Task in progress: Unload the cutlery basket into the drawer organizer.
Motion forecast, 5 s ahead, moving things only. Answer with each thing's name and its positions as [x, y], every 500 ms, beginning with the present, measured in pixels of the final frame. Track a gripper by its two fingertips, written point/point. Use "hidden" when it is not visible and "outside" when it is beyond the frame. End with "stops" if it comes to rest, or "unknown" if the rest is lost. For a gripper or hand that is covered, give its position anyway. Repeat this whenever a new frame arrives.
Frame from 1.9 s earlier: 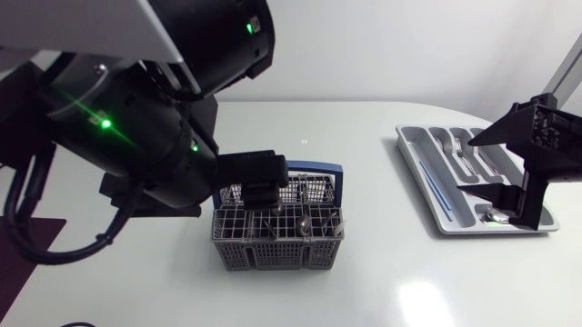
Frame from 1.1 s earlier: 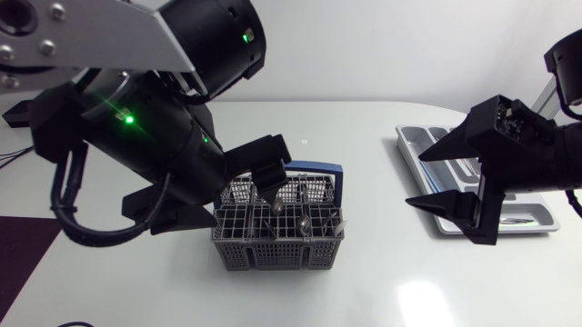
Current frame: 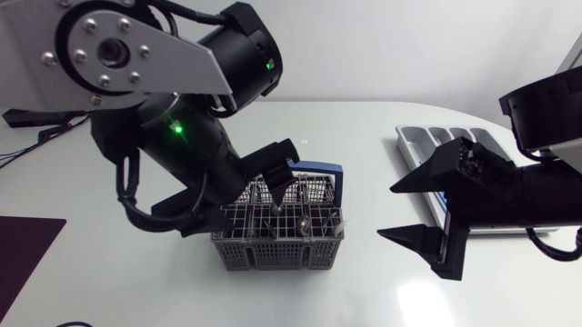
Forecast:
small metal spoon: [269, 231] [269, 231] [269, 231] [269, 231] [269, 231] [267, 227] [264, 219] [260, 209] [255, 213] [303, 241] [334, 295]
robot's left gripper: [228, 234]/[277, 211] [244, 236]/[276, 221] [257, 237]/[278, 227] [265, 233]/[274, 229] [269, 230]/[270, 230] [267, 227]/[268, 226] [266, 215]/[267, 215] [259, 207]/[260, 207] [256, 209]/[257, 209] [299, 241]/[299, 241] [328, 308]/[329, 309]
robot's right gripper: [376, 238]/[391, 192] [375, 239]/[389, 195] [373, 240]/[388, 195] [373, 243]/[388, 198] [373, 244]/[387, 200] [372, 246]/[387, 201] [371, 248]/[385, 203] [368, 252]/[382, 206] [369, 257]/[382, 208] [361, 275]/[367, 218] [353, 315]/[346, 248]

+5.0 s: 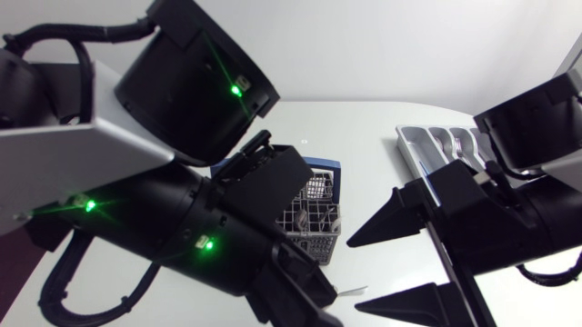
small metal spoon: [334, 295] [338, 320] [338, 323] [336, 323] [329, 324] [380, 259] [445, 225] [496, 214] [523, 204] [519, 210] [515, 216]
robot's left gripper: [328, 308]/[329, 309] outside outside outside [296, 282]/[336, 323] [261, 240]/[322, 247] [243, 221]/[305, 225] [241, 217]/[306, 218] [237, 214]/[303, 214] stops
robot's right gripper: [353, 315]/[346, 248] outside/[335, 280] outside/[335, 314] outside outside [383, 274]/[383, 274] [442, 238]/[442, 238] [492, 225]/[492, 225] [525, 214]/[525, 214] [525, 209]/[525, 209] [510, 221]/[510, 220]

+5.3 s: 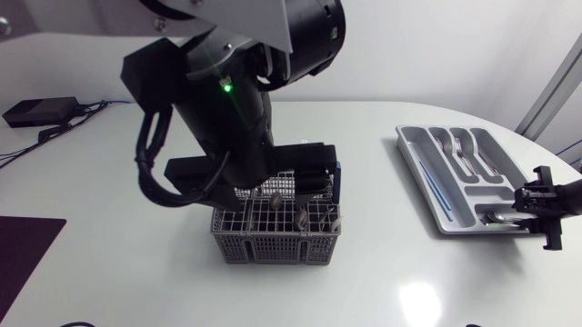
robot's left gripper: [233, 215]/[297, 213] [238, 221]/[301, 220] [258, 208]/[319, 211] [270, 209]/[327, 211] [268, 214]/[322, 215] [273, 219]/[313, 218] [281, 235]/[310, 235] [280, 231]/[304, 230] [284, 225]/[302, 225] [287, 226]/[300, 225] [290, 225]/[297, 224]
robot's right gripper: [513, 228]/[512, 211] [520, 226]/[521, 189] [497, 237]/[500, 196] [472, 248]/[475, 204] [452, 252]/[456, 206] [446, 258]/[449, 213] [444, 258]/[448, 213] stops

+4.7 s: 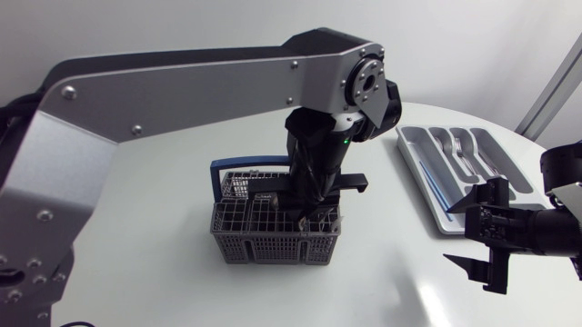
robot's left gripper: [290, 224]/[299, 224] [290, 225]/[294, 225] [288, 224]/[290, 224] [290, 221]/[292, 221] [296, 217]/[297, 217] [285, 224]/[287, 224] [286, 225]/[297, 225] [284, 229]/[309, 230] [278, 220]/[313, 219] [255, 214]/[297, 214] [227, 216]/[270, 219]
robot's right gripper: [443, 259]/[446, 214] [442, 259]/[445, 214] [441, 259]/[444, 214] [439, 263]/[442, 218] [439, 267]/[441, 222] [435, 268]/[437, 223] [428, 265]/[432, 219] [417, 258]/[423, 210] [401, 246]/[412, 198] [365, 239]/[386, 200] [343, 219]/[374, 196]

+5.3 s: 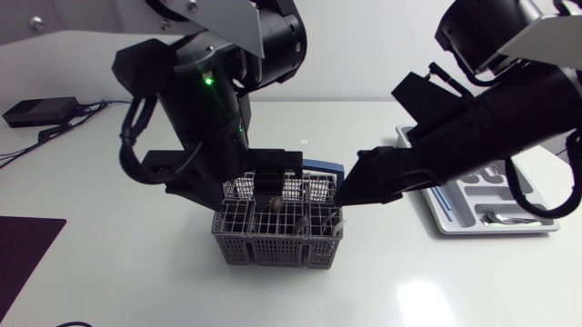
robot's left gripper: [213, 215]/[259, 218] [206, 220]/[258, 223] [196, 214]/[249, 218] [185, 218]/[237, 222] [181, 226]/[230, 234] [185, 232]/[230, 247] [186, 233]/[231, 249] [185, 235]/[229, 252] [186, 238]/[230, 255] [187, 239]/[231, 258] [187, 243]/[231, 262]
robot's right gripper: [333, 206]/[372, 197] [332, 201]/[375, 200] [320, 189]/[364, 185] [303, 206]/[349, 204] [295, 225]/[335, 225] [291, 219]/[318, 221] [293, 223]/[309, 225] [296, 221]/[303, 221] [297, 221]/[298, 221] [295, 217]/[295, 217] [303, 216]/[303, 216]

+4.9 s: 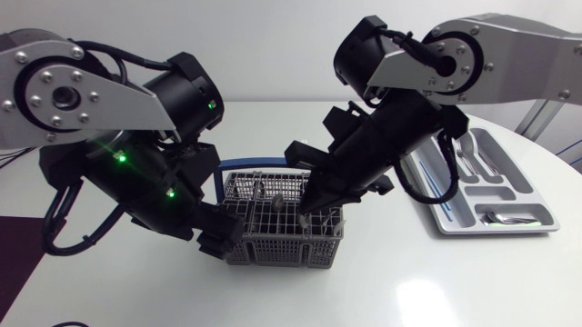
small metal spoon: [304, 223] [314, 212] [356, 201] [418, 190] [480, 180] [491, 193] [501, 206] [509, 217] stops
robot's left gripper: [187, 243]/[231, 262] [188, 244]/[231, 263] [189, 246]/[235, 266] [191, 247]/[239, 265] [193, 248]/[242, 267] [193, 249]/[243, 267] [208, 255]/[258, 276] [220, 250]/[272, 268] [218, 248]/[270, 265] [203, 240]/[257, 254] [176, 234]/[230, 242]
robot's right gripper: [301, 215]/[301, 215] [311, 205]/[311, 205] [352, 187]/[352, 187] [439, 159]/[439, 159] [479, 176]/[479, 176] [511, 183]/[511, 183] [515, 203]/[515, 203] [502, 210]/[506, 211] [475, 199]/[513, 205] [420, 181]/[465, 182] [351, 186]/[404, 182]

